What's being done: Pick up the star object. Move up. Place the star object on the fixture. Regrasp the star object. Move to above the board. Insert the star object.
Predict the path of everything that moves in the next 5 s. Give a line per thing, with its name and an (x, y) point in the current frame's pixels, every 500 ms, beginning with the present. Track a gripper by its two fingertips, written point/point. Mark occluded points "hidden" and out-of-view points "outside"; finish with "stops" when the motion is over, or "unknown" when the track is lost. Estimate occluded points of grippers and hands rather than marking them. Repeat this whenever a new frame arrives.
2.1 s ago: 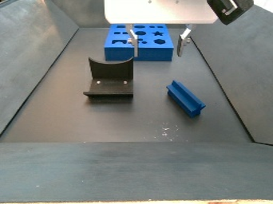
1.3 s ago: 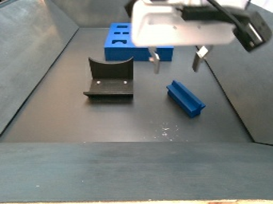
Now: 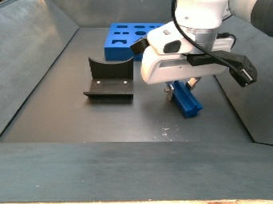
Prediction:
blue star-shaped peg: (185, 98) (186, 100) (185, 99) (186, 91) (190, 75) (195, 58) (187, 49) (175, 42) (162, 36) (146, 35) (128, 27)
gripper: (172, 98)/(184, 95) (172, 100)/(184, 97) (169, 99)/(181, 97) (171, 90)/(184, 88) (173, 76)/(187, 73) (176, 58)/(190, 56) (181, 35)/(197, 34) (166, 38)/(181, 37) (149, 39)/(162, 38) (138, 39)/(151, 39) (115, 22)/(131, 23)

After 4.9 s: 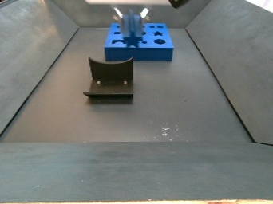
blue star-shaped peg: (132, 29) (115, 22) (109, 24) (110, 45) (110, 68) (110, 73) stops
gripper: (120, 27)/(135, 27) (104, 19)/(121, 20) (101, 18)/(117, 19) (103, 43)/(118, 43) (103, 66)/(117, 65) (97, 67)/(122, 66) (91, 53)/(123, 53) (87, 29)/(122, 29) (89, 5)/(125, 3) (89, 7)/(125, 5) (89, 9)/(125, 6)

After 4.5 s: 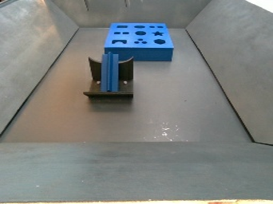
blue star-shaped peg: (110, 73) (110, 73) (110, 73) (110, 73) (110, 73) (110, 73) (110, 73) (110, 73) (110, 71) (107, 61) (105, 50)
gripper: (89, 7)/(125, 5) (89, 9)/(125, 6) (89, 8)/(126, 6) (90, 6)/(128, 5) (89, 6)/(128, 2) (91, 10)/(129, 7) (95, 38)/(130, 35) (97, 57)/(129, 55) (97, 69)/(128, 67) (105, 69)/(119, 68) (100, 49)/(115, 48)

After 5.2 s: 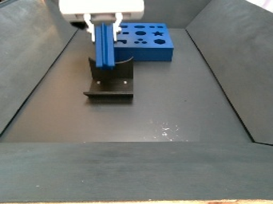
blue star-shaped peg: (105, 46) (100, 20) hidden hidden hidden hidden hidden hidden hidden hidden hidden
gripper: (98, 40)/(113, 40) (93, 13)/(110, 13) outside outside outside outside outside outside outside outside outside

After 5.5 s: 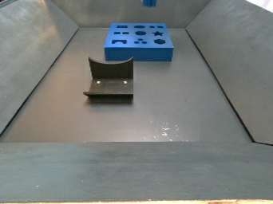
blue star-shaped peg: (150, 0) (153, 3) (158, 9) (158, 14) (158, 16) (159, 18) (159, 19) (159, 19) (160, 19) (160, 20) (161, 22)
gripper: outside outside (153, 4)/(163, 5) (153, 9)/(163, 11) (154, 10)/(164, 12) (154, 13)/(164, 14) (154, 13)/(164, 15) stops

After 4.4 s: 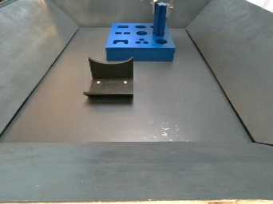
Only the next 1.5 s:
blue star-shaped peg: (160, 19) (161, 21) (161, 23) (162, 26)
gripper: (156, 13)/(165, 15) (156, 14)/(165, 16) (157, 14)/(166, 17) (158, 20)/(167, 22)

